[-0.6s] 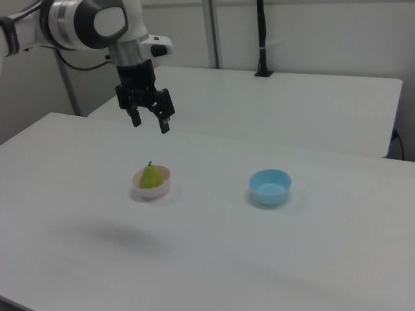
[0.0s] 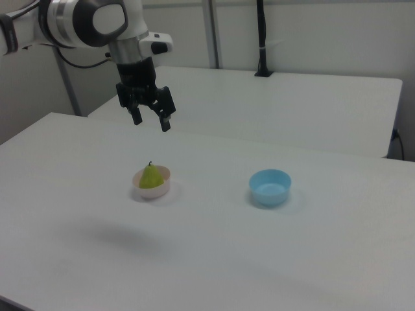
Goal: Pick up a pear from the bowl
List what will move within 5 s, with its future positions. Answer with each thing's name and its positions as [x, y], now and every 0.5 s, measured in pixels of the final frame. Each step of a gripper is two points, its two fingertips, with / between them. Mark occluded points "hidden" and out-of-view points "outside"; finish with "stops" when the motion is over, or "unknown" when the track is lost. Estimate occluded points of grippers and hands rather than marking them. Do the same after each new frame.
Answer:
green pear: [151, 179] [151, 179] [151, 179] [151, 179] [151, 179] [151, 179] [151, 179] [151, 178] [151, 173] [158, 162] [171, 159]
gripper: [167, 130]/[141, 124] [151, 131]/[125, 127] [153, 149]/[128, 146] [159, 168]/[135, 165] [163, 176]/[140, 174] [164, 179]/[141, 176] [162, 181]/[142, 179] [161, 183]/[144, 181] [160, 179]/[145, 177] [158, 160]/[143, 158] [184, 161]/[168, 159]

